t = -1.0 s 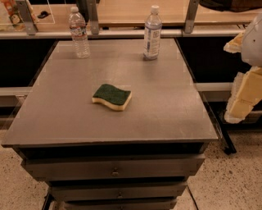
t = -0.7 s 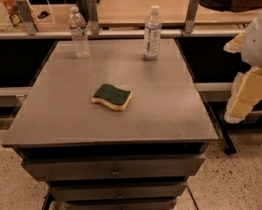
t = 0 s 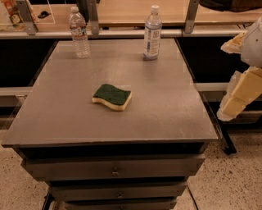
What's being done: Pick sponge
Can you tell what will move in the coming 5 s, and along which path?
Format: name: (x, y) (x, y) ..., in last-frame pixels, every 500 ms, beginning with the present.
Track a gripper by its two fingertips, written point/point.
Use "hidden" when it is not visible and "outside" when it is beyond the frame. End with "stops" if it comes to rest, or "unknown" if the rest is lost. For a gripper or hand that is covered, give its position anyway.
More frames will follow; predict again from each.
robot gripper with yellow fingers: (221, 118)/(222, 48) (207, 127)/(208, 60) (192, 136)/(194, 71) (181, 137)/(191, 76) (172, 137)/(182, 77) (158, 137)/(169, 79) (141, 132)/(157, 78) (125, 126)/(146, 77) (112, 123)/(136, 77) (103, 123)/(127, 79) (98, 119)/(122, 77)

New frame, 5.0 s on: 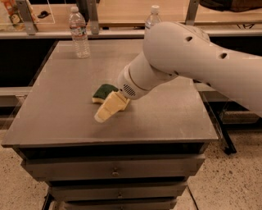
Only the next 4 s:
green and yellow sponge: (112, 97) (112, 97) (112, 97) (111, 98) (109, 100) (112, 101) (115, 97) (118, 91) (120, 84)
robot gripper with yellow fingers: (98, 119)/(122, 77) (96, 116)/(119, 75) (96, 119)/(118, 79) (97, 120)/(116, 83) (101, 114)/(114, 89) (107, 112)/(117, 89) (111, 107)/(119, 85) (114, 101)/(121, 79) (117, 96)/(123, 72)

